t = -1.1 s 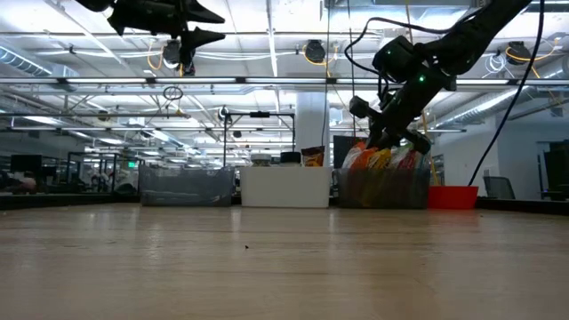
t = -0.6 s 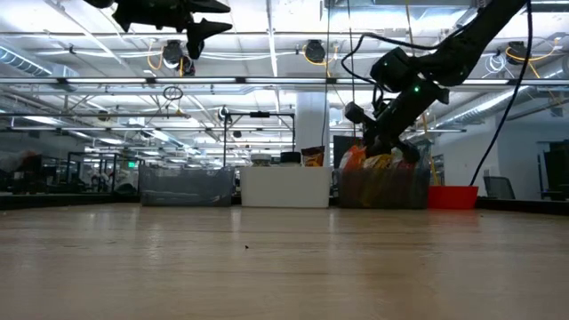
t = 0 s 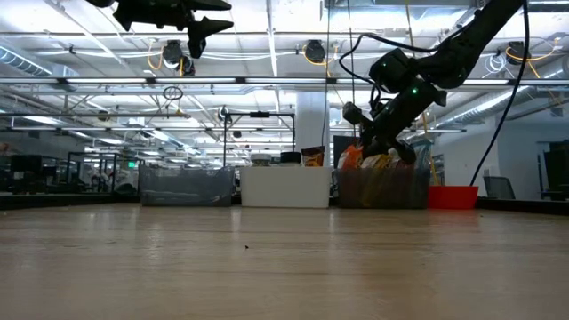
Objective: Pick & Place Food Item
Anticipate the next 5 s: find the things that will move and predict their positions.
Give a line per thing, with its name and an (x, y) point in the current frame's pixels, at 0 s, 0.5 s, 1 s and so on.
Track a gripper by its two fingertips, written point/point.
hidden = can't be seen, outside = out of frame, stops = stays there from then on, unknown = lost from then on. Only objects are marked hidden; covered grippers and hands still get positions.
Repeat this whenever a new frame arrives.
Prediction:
robot's left gripper: (233, 24)/(231, 8) (233, 24)/(231, 8) (225, 22)/(221, 7) outside (142, 28)/(144, 15) (159, 47)/(158, 30) (139, 52)/(138, 34) (135, 50)/(135, 34) (136, 67)/(136, 49) (151, 85)/(151, 68) (153, 109)/(154, 93)
robot's right gripper: (352, 160)/(352, 161) (345, 153)/(356, 160) (347, 114)/(356, 123) (381, 24)/(386, 33) (421, 17)/(421, 18) (399, 20)/(399, 20) (403, 15)/(403, 15) (424, 47)/(424, 47) (434, 66)/(434, 66) (438, 115)/(438, 115) (437, 121)/(437, 121)

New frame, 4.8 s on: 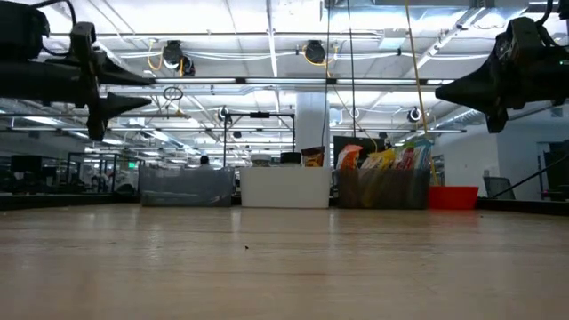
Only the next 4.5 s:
robot's left gripper: (154, 99)/(153, 82) (154, 123)/(156, 110) (155, 139)/(156, 133) (163, 103)/(164, 96) stops

